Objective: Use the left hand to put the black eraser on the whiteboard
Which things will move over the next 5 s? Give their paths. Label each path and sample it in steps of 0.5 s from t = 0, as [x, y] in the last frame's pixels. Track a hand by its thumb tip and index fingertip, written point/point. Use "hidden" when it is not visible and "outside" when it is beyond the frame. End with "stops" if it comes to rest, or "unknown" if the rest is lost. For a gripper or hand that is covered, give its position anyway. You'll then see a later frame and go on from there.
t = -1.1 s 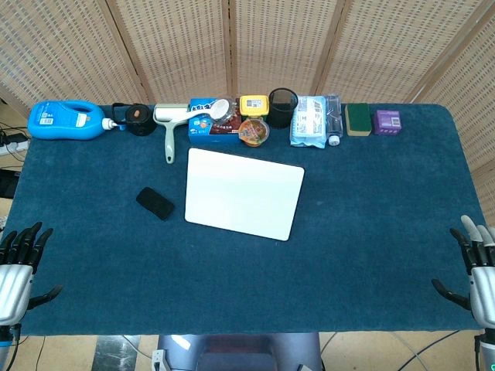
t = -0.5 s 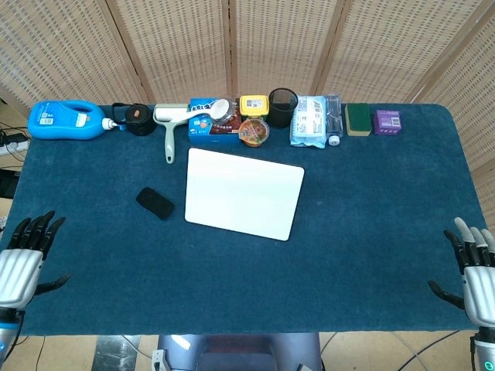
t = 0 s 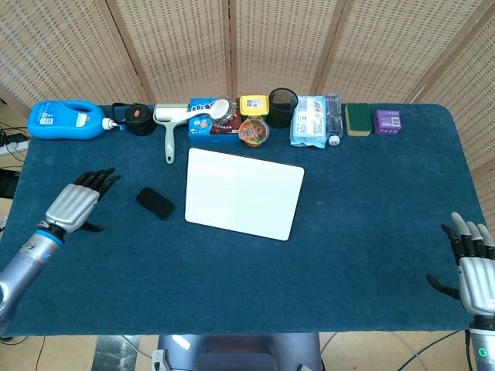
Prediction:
black eraser: [155, 203] [155, 203] [155, 203] [156, 203] [155, 207] [169, 213] [219, 207] [228, 198] [228, 193] stops
left robot hand: [106, 228]/[121, 176] [134, 224]/[156, 178] [148, 223]/[170, 185] [158, 219]/[174, 188] [153, 223]/[172, 194] [165, 228]/[188, 203] [215, 220]/[240, 199] [223, 211]/[250, 190] [221, 207]/[254, 179] [210, 204]/[244, 168] [144, 221]/[156, 172]
right robot hand: [427, 276]/[442, 225] [435, 272]/[451, 222] [439, 271]/[456, 222] [437, 271]/[454, 222] [434, 272]/[450, 224] [433, 273]/[448, 224] [435, 273]/[452, 224] [437, 273]/[454, 224] [436, 273]/[453, 225] stops

